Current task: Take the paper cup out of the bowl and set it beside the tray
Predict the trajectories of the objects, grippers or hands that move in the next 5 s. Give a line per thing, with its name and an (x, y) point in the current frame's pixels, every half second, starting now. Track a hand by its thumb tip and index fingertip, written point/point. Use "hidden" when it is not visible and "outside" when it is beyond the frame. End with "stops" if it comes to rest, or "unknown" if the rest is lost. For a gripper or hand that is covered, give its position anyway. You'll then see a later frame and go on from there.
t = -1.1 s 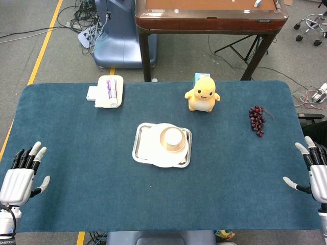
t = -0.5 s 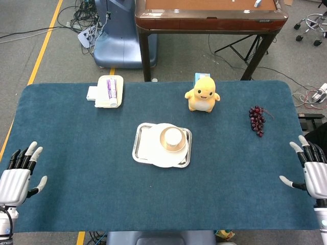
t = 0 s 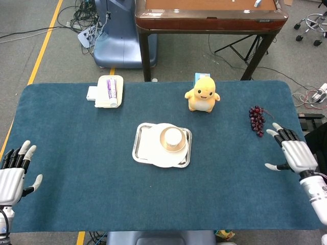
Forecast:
white paper cup: (173, 137) (173, 137) (173, 137) (173, 137) (173, 137) (173, 137) (173, 138) (173, 138) (172, 138) (172, 136) (181, 136)
left robot hand: (41, 176)/(35, 146) (36, 174)/(29, 144) (34, 173)/(26, 143) (31, 173)/(22, 143) (28, 173)/(19, 143) (28, 174)/(18, 144) (30, 174)/(20, 145) (25, 173)/(14, 143) (22, 174)/(12, 143) (27, 175)/(16, 145) (30, 174)/(22, 145)
right robot hand: (266, 165)/(267, 131) (237, 149)/(231, 115) (214, 144)/(205, 113) (198, 145)/(187, 116) (188, 146)/(175, 119) (182, 147)/(169, 121) (178, 147)/(166, 124) (177, 147)/(167, 126) (176, 146)/(167, 126) (177, 144)/(168, 125) (185, 145)/(176, 125)

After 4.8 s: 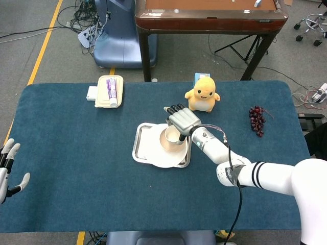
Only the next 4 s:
white paper cup: (174, 135) (192, 139) (211, 147) (214, 152) (211, 152) stops
left robot hand: (28, 174)/(19, 144) (34, 174)/(26, 145) (37, 174)/(31, 145) (35, 174)/(27, 145) (32, 174)/(24, 144) (32, 174)/(23, 144) (36, 175)/(29, 145) (42, 174)/(37, 145) (44, 174)/(40, 145)
right robot hand: (178, 143)/(169, 124) (196, 149)/(187, 128) (214, 157)/(207, 135) (217, 162)/(211, 141) (213, 162)/(207, 142) (214, 162)/(202, 135) (236, 158)/(227, 122) (272, 171)/(277, 136) (282, 171)/(295, 137)

